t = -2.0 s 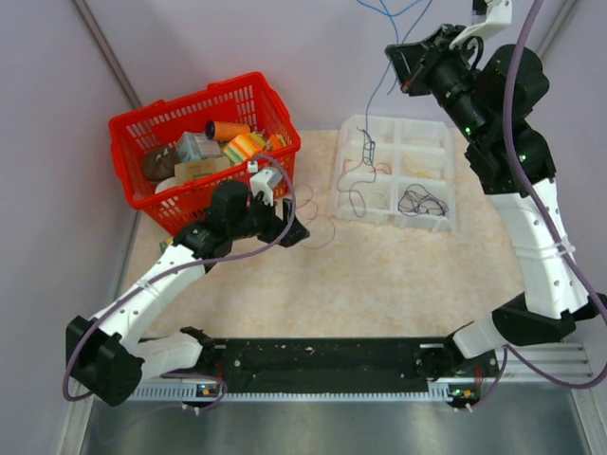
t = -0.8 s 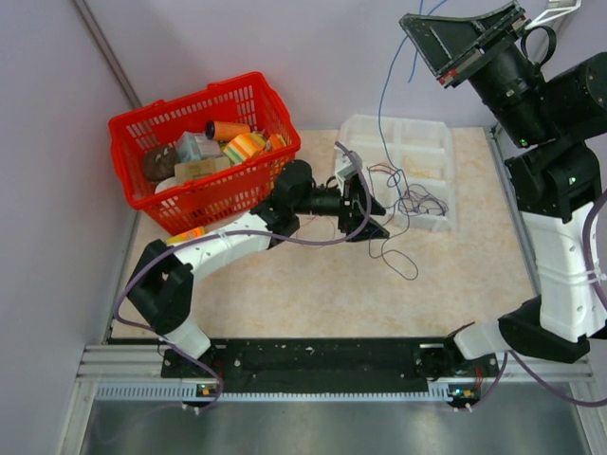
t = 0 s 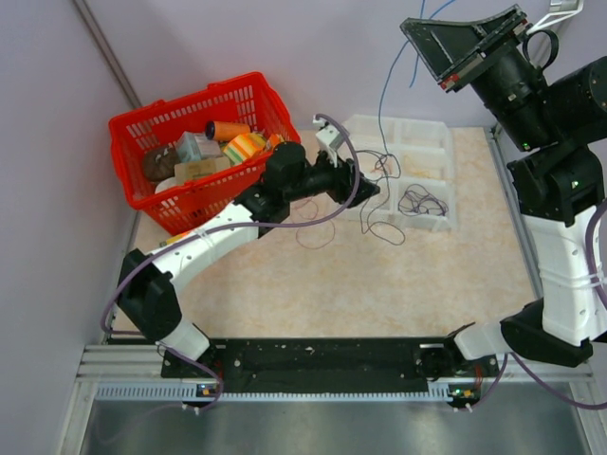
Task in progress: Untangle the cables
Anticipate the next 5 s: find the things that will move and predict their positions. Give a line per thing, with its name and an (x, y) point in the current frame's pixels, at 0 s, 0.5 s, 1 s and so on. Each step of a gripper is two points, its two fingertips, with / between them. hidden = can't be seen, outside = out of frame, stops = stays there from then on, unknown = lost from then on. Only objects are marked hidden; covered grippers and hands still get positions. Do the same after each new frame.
blue cable: (399, 59) (393, 61) (393, 61) (395, 54) (434, 22) (433, 60) (437, 78) (437, 90) (434, 97) (431, 103) (433, 128)
dark purple cable: (379, 190) (362, 199) (367, 190) (373, 188) (321, 241) (321, 238) (318, 214) (315, 200) stops
robot's left gripper: (363, 175)/(378, 187) (349, 168)/(369, 185) (362, 174)/(377, 195) (382, 195)/(383, 195) (324, 245)/(324, 245) (309, 238)/(309, 238) (310, 195)/(310, 195) (308, 173)/(308, 173) (309, 171)/(309, 171) stops
robot's right gripper: (405, 20)/(405, 20) (398, 23)/(398, 23) (397, 22)/(397, 22) (391, 23)/(391, 23) outside (440, 35)/(441, 35) (436, 87)/(437, 87) (439, 86)/(439, 86) (448, 55)/(448, 55) (433, 94)/(433, 94) (430, 130)/(431, 130)

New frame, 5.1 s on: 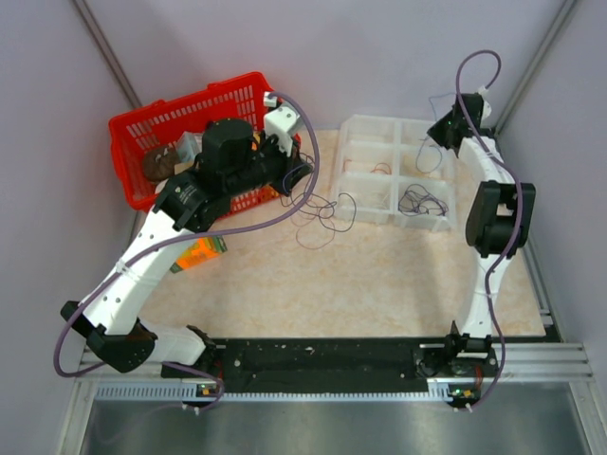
blue cable: (433, 133) (425, 143) (429, 116) (431, 96) (422, 116) (419, 125) (416, 133) (415, 129) (421, 136) (427, 136) (427, 134)
dark purple cable: (319, 200) (319, 202) (316, 204) (314, 206) (312, 207) (312, 208) (312, 209) (312, 209) (312, 210) (319, 216) (317, 205)
robot's left gripper: (311, 168)/(311, 168) (313, 169)/(313, 169) (314, 172)/(314, 172) (312, 175)/(312, 175) (309, 174)/(309, 174) (309, 176)/(309, 176) (309, 177)/(309, 177) (309, 177)/(309, 177) (311, 179)/(311, 179) (319, 186)/(319, 186) (316, 188)/(316, 188)
robot's right gripper: (429, 134)/(429, 134) (417, 144)/(417, 144) (429, 116)/(429, 116) (431, 93)/(431, 93) (419, 130)/(419, 131) (419, 131)/(419, 131) (414, 148)/(414, 148) (411, 142)/(413, 143) (409, 132)/(427, 144) (419, 128)/(443, 141) (341, 189)/(351, 187)

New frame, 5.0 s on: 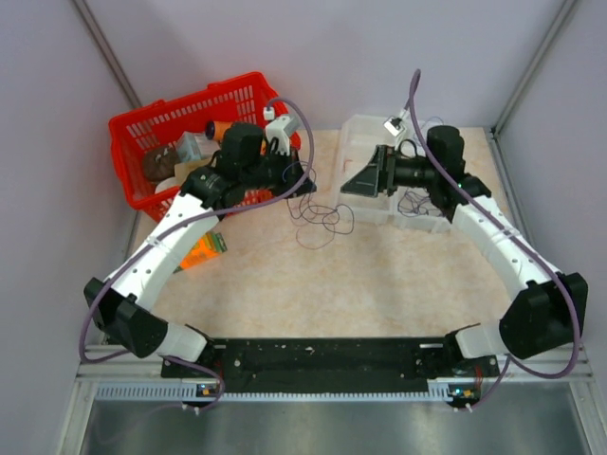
dark purple cable: (317, 205) (328, 198) (338, 192) (372, 183) (411, 190) (418, 199) (415, 195) stops
robot's left gripper: (316, 188)/(316, 188) (322, 194)/(322, 194) (317, 192)/(324, 192) (298, 191)/(315, 193) (290, 198)/(305, 201) stops
robot's right gripper: (342, 188)/(352, 186) (312, 217)/(326, 206) (318, 214)/(319, 214) (377, 188)/(377, 188) (419, 196)/(419, 196) (413, 195)/(433, 195) (406, 174)/(415, 173) (405, 170)/(413, 169) (401, 177)/(407, 175) (399, 178)/(407, 176) (404, 177)/(404, 177)

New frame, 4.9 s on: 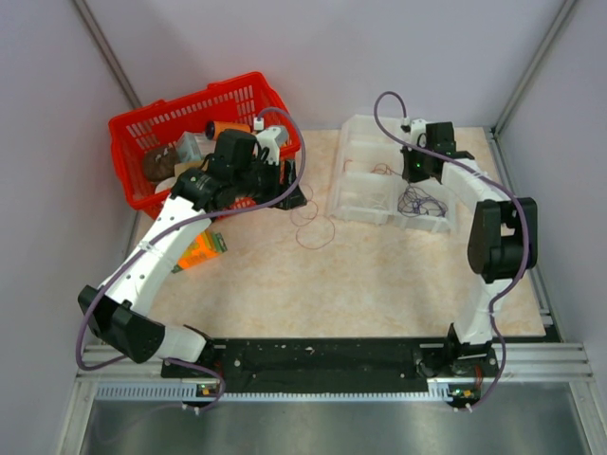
dark purple cable: (411, 194) (413, 197) (416, 199) (418, 200) stops
thin pinkish-red cable: (311, 220) (311, 220) (311, 220) (311, 220) (311, 220) (311, 220) (311, 220) (311, 220) (310, 220) (307, 224) (317, 251)
robot's left gripper: (287, 197)/(305, 201) (288, 197)/(306, 201) (289, 198)/(307, 201) (289, 198)/(306, 202) (289, 199)/(307, 203) (281, 202)/(299, 205) (254, 203)/(275, 207) (245, 207)/(266, 212) (247, 208)/(267, 212) (254, 205)/(275, 209) (258, 203)/(279, 207)
robot's right gripper: (403, 177)/(403, 177) (418, 185)/(418, 185) (433, 204)/(433, 204) (435, 204)/(435, 204) (428, 204)/(428, 204) (368, 183)/(397, 178) (290, 216)/(311, 201) (291, 227)/(308, 211) (296, 238)/(313, 222) (307, 271)/(314, 263) (337, 298)/(337, 297)

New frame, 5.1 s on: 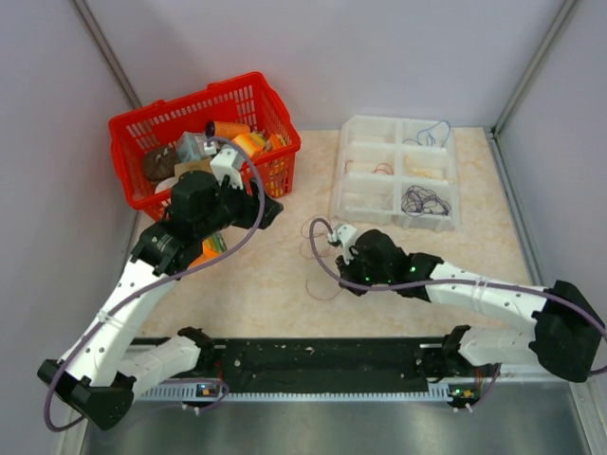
thin pinkish-red cable: (321, 260) (324, 263) (328, 266) (333, 269) (333, 271) (334, 273) (333, 276) (331, 279) (343, 273) (347, 212) (355, 146)
robot's left gripper: (261, 202)/(281, 205) (261, 203)/(280, 207) (258, 203)/(278, 207) (260, 202)/(280, 206) (256, 199)/(277, 203) (253, 201)/(273, 206) (254, 200)/(275, 205) (254, 200)/(275, 205) (245, 196)/(267, 200) stops
robot's right gripper: (340, 283)/(341, 281) (311, 263)/(324, 243) (312, 255)/(316, 249) (324, 254)/(324, 254) (308, 252)/(325, 234) (314, 260)/(325, 242) (314, 284)/(326, 263) (316, 275)/(316, 274) (341, 259)/(341, 259) (342, 180)/(342, 180) (374, 66)/(375, 66)

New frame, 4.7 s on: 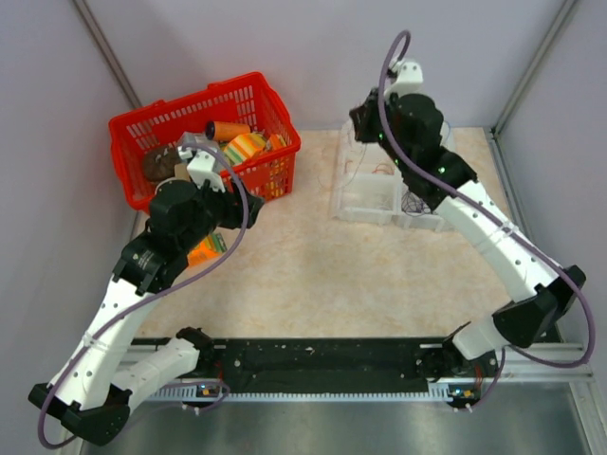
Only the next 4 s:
thin pinkish-red cable: (345, 165) (363, 130) (364, 122) (365, 118) (364, 128) (365, 129) stops
robot's left gripper: (239, 195)/(262, 199) (245, 197)/(268, 202) (253, 198)/(276, 205) (253, 196)/(277, 203) (251, 197)/(275, 204) (251, 197)/(275, 204) (250, 193)/(275, 201) (251, 191)/(276, 199) (261, 192)/(283, 198)
robot's right gripper: (353, 111)/(353, 111) (375, 78)/(375, 78) (383, 58)/(383, 58) (379, 70)/(379, 70) (379, 97)/(379, 97) (378, 114)/(378, 114) (376, 131)/(376, 131) (372, 124)/(392, 125) (388, 139)/(417, 142)

